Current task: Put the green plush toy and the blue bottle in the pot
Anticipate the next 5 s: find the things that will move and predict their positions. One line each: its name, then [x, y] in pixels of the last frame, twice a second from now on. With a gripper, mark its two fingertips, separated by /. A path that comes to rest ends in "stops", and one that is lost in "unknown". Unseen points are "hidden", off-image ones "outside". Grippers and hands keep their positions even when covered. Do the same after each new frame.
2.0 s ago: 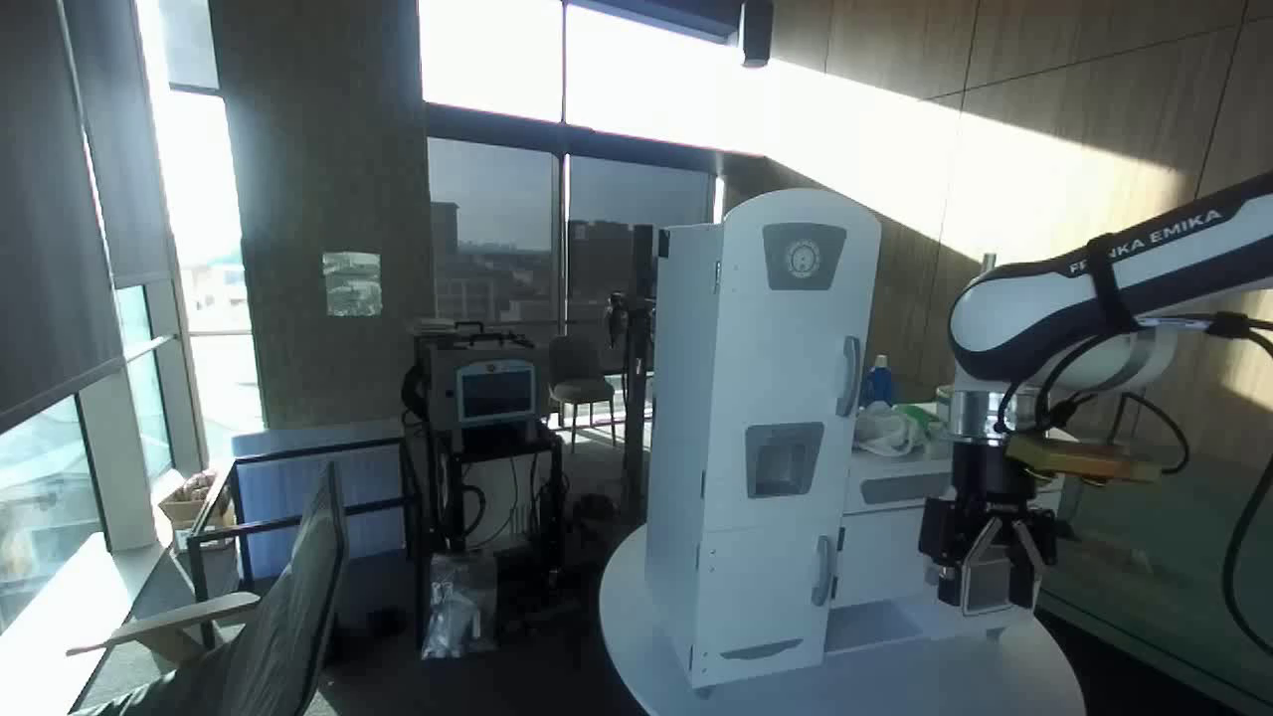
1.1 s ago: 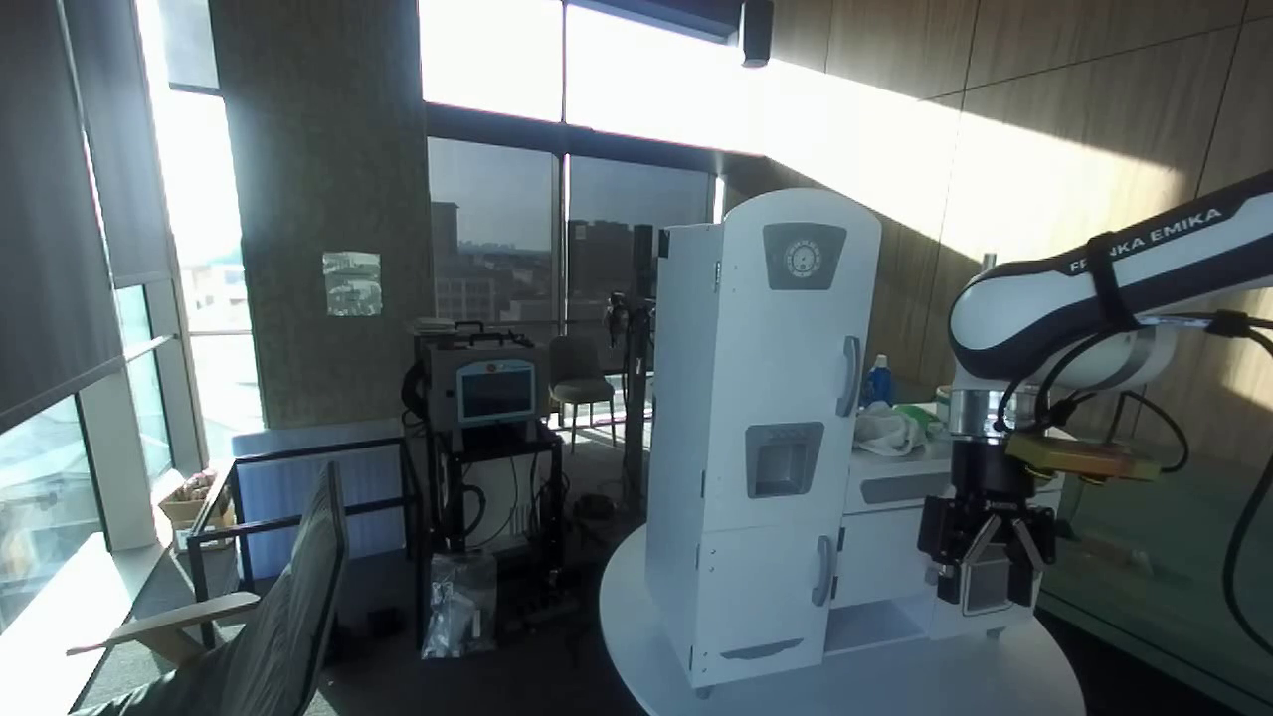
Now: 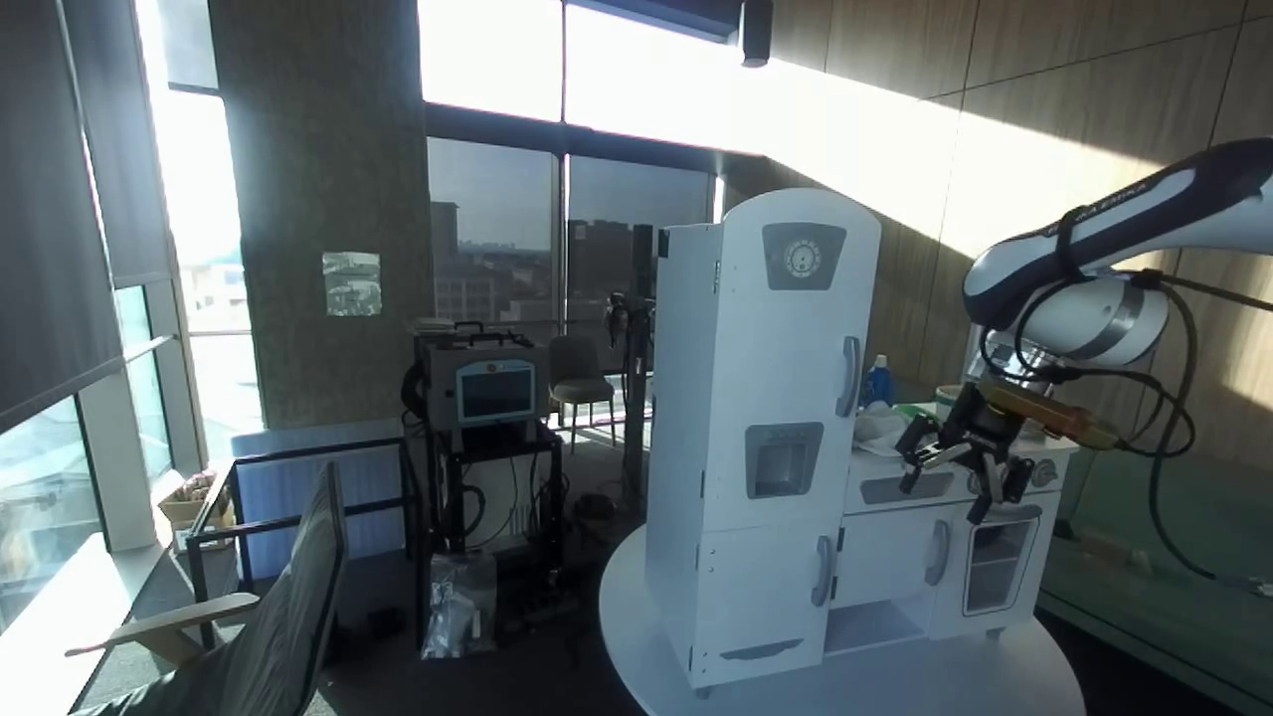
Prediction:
gripper: [973, 522]/[909, 495] [981, 422]/[928, 386] [977, 391]/[934, 353] [978, 389]/[935, 351] [959, 353]/[921, 321] [948, 383]/[908, 359] [943, 394]/[904, 373] [928, 403]/[896, 380] [933, 408]/[903, 385] [939, 414]/[907, 392] [928, 421]/[899, 401]

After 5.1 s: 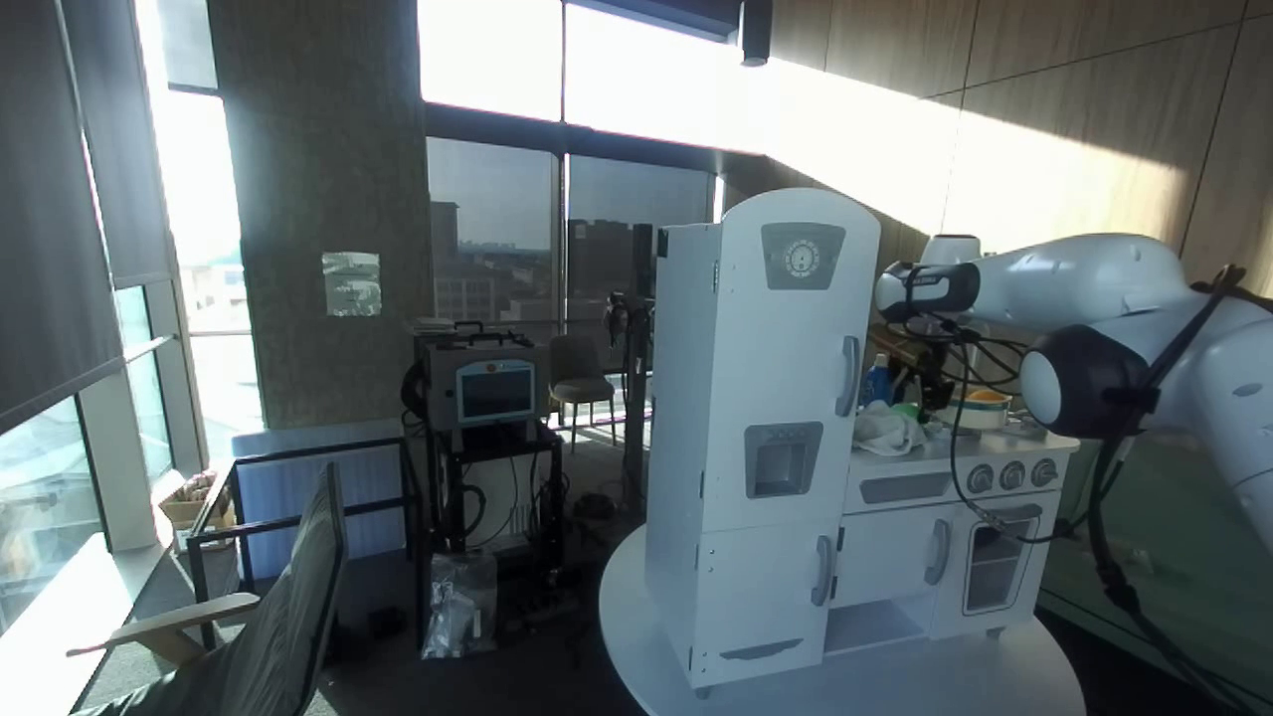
green plush toy: [909, 418] [907, 412] [927, 372] [946, 363] [950, 373] [950, 375] [953, 377] stops
gripper: [924, 422]/[900, 406] [918, 416]/[907, 408] [937, 367]/[931, 362] [965, 362]/[961, 357] [961, 376]/[957, 371] [966, 375]/[957, 363] [979, 369]/[961, 341] [955, 355]/[941, 327] [914, 364]/[909, 342] [895, 385]/[901, 367] [883, 391]/[897, 374]

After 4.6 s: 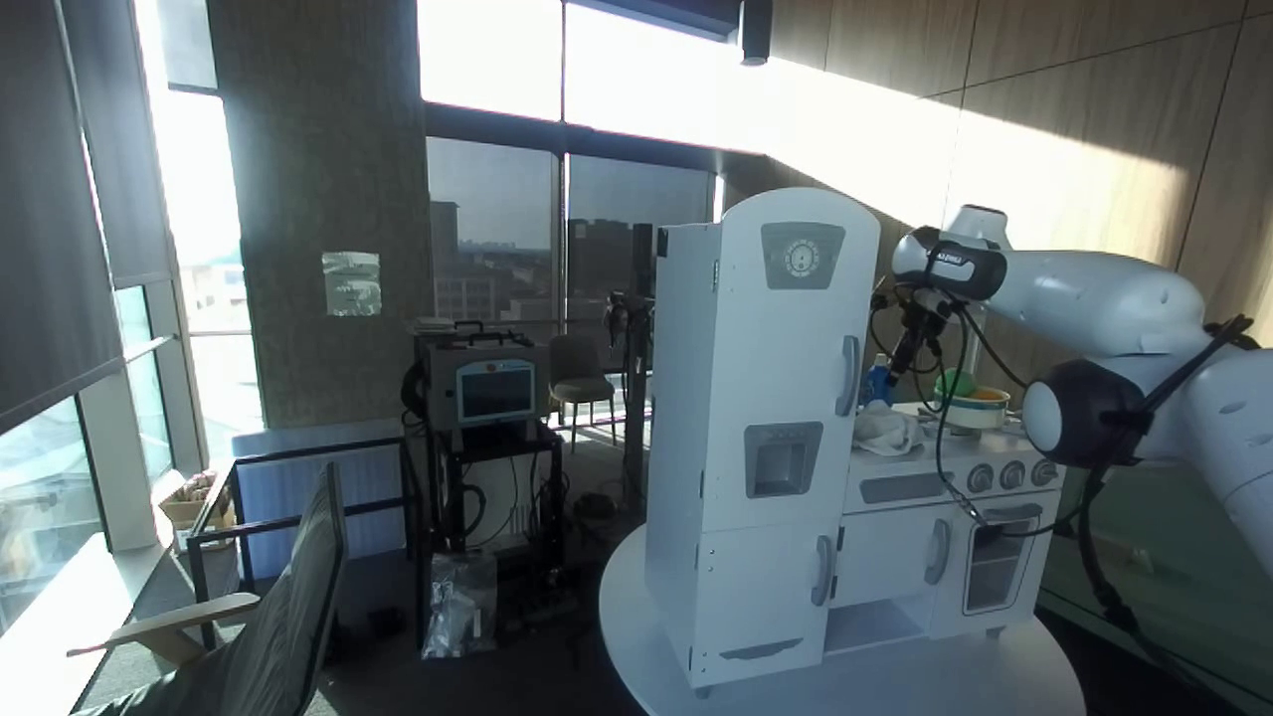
blue bottle with white cap: [877, 384] [877, 384] [877, 384] [876, 385] [872, 386] [870, 386] [869, 383] [892, 369] [922, 346] [929, 314] [957, 304]
gripper: [893, 386]/[901, 368] [880, 392]/[895, 376] [883, 395]/[905, 378] [883, 393]/[906, 377] [881, 394]/[896, 383] [885, 390]/[888, 388] [887, 388]/[890, 386] [897, 379]/[899, 377] [919, 347]/[920, 345] [934, 325]/[934, 323] [973, 316]/[972, 314]

